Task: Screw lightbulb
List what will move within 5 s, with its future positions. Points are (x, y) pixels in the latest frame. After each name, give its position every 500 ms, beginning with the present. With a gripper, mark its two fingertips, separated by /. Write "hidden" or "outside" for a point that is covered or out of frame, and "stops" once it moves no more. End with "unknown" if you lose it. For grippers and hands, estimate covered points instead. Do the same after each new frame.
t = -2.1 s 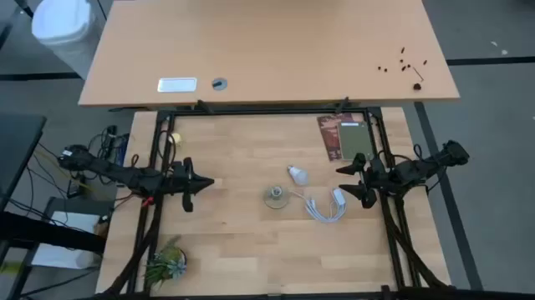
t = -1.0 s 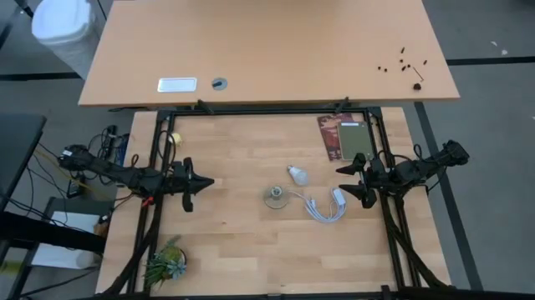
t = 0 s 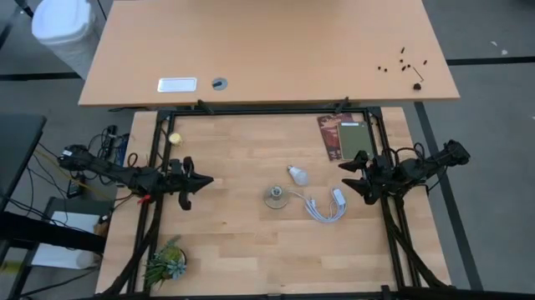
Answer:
robot's left gripper: (213, 180)/(213, 180) (213, 176)/(213, 177) (221, 172)/(222, 176) (242, 184)/(243, 194) (254, 189)/(257, 202) (262, 186)/(267, 202) (274, 185)/(281, 202) (276, 185)/(281, 199) stops
robot's right gripper: (341, 180)/(338, 166) (332, 183)/(332, 169) (324, 182)/(325, 166) (312, 177)/(317, 162) (301, 179)/(309, 162) (295, 181)/(303, 165) (294, 180)/(302, 165) (294, 176)/(300, 164) (294, 177)/(299, 165) (294, 182)/(297, 168) (296, 183)/(298, 169)

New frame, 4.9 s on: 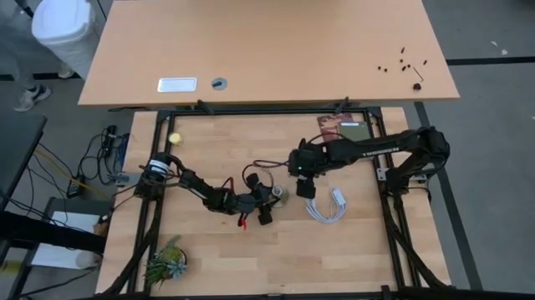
white lightbulb: hidden (293, 180) (291, 182) (288, 185) (285, 187) (284, 184) (283, 181) (282, 180) (278, 184) hidden hidden
robot's right gripper: (297, 183)/(299, 169) (293, 188)/(296, 174) (288, 192)/(291, 179) (286, 197)/(289, 185) (283, 194)/(287, 182) (276, 192)/(279, 180) (275, 192)/(276, 178) (277, 186)/(278, 171) (277, 195)/(276, 180) (274, 197)/(273, 182) (274, 197)/(273, 183)

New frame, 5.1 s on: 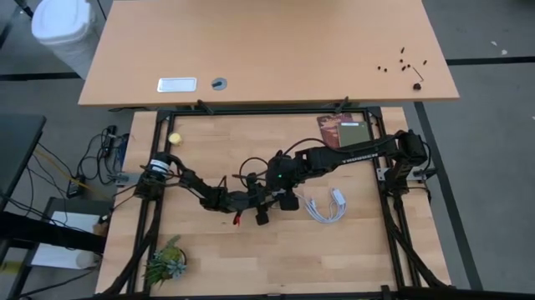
white lightbulb: hidden hidden (272, 184) (269, 185) (270, 186) (270, 180) (269, 162) (268, 144) (267, 140) stops
robot's left gripper: (276, 189)/(279, 198) (277, 187)/(280, 196) (277, 186)/(281, 195) (278, 185)/(281, 194) (277, 186)/(280, 195) (276, 187)/(279, 196) (275, 186)/(279, 199) (274, 188)/(278, 202) (264, 186)/(268, 200) (258, 151)/(266, 161) (262, 142)/(270, 151)
robot's right gripper: (275, 198)/(273, 183) (273, 193)/(274, 179) (271, 191)/(276, 177) (271, 194)/(277, 179) (277, 199)/(281, 181) (280, 199)/(283, 180) (277, 199)/(281, 180) (280, 189)/(285, 171) (285, 190)/(290, 172) (299, 190)/(306, 172) (294, 190)/(302, 174)

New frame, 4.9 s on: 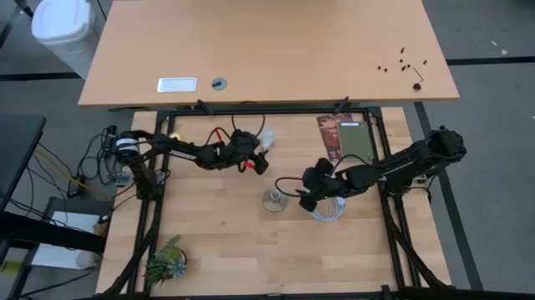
white lightbulb: (267, 139) (270, 139) (275, 141) (279, 143) (280, 143) (286, 155) (288, 178) (290, 189) (291, 194) stops
robot's left gripper: (260, 142)/(268, 151) (265, 139)/(274, 148) (266, 140)/(274, 149) (271, 144)/(276, 152) (273, 147)/(275, 151) (279, 153)/(281, 158) (282, 179)/(282, 185) (283, 189)/(283, 195) (284, 194)/(282, 200) (285, 193)/(284, 199) (282, 179)/(281, 191)
robot's right gripper: (296, 190)/(304, 174) (292, 190)/(299, 174) (290, 190)/(297, 174) (289, 191)/(296, 175) (291, 191)/(298, 174) (302, 184)/(305, 164) (306, 192)/(303, 173) (295, 198)/(291, 181) (290, 202)/(286, 186) stops

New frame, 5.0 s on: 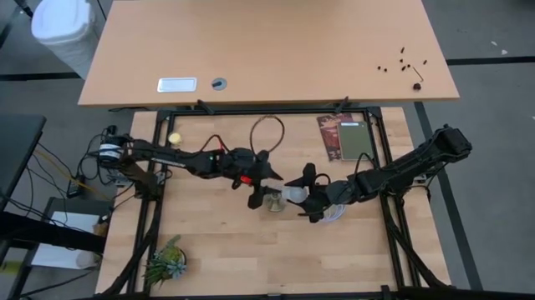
white lightbulb: (293, 194) (292, 185) (295, 178) (287, 181) (283, 183) hidden hidden hidden hidden hidden hidden
robot's left gripper: (282, 179)/(281, 191) (265, 178)/(265, 191) (257, 184)/(260, 197) (257, 186)/(261, 198) (266, 192)/(269, 203) (272, 186)/(276, 198) (273, 185)/(277, 196) (274, 185)/(278, 197) (274, 184)/(278, 196) (275, 183)/(279, 195) (279, 186)/(282, 196)
robot's right gripper: (287, 199)/(285, 185) (287, 190)/(289, 174) (287, 184)/(290, 167) (284, 183)/(286, 167) (274, 195)/(273, 179) (276, 197)/(273, 181) (276, 191)/(273, 176) (276, 191)/(272, 176) (277, 193)/(274, 179) stops

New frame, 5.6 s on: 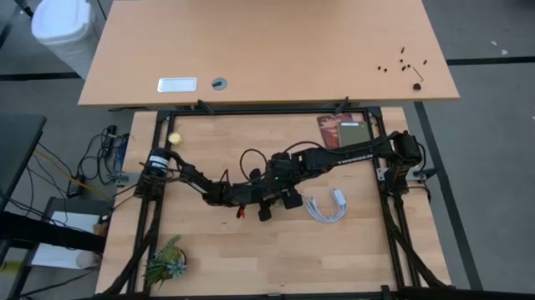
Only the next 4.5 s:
robot's right gripper: (279, 194)/(275, 180) (278, 195)/(275, 181) (278, 195)/(277, 182) (276, 197)/(281, 184) (283, 201)/(289, 187) (294, 201)/(289, 181) (291, 198)/(283, 180) (288, 200)/(282, 181) (289, 199)/(282, 181) (285, 202)/(278, 183)

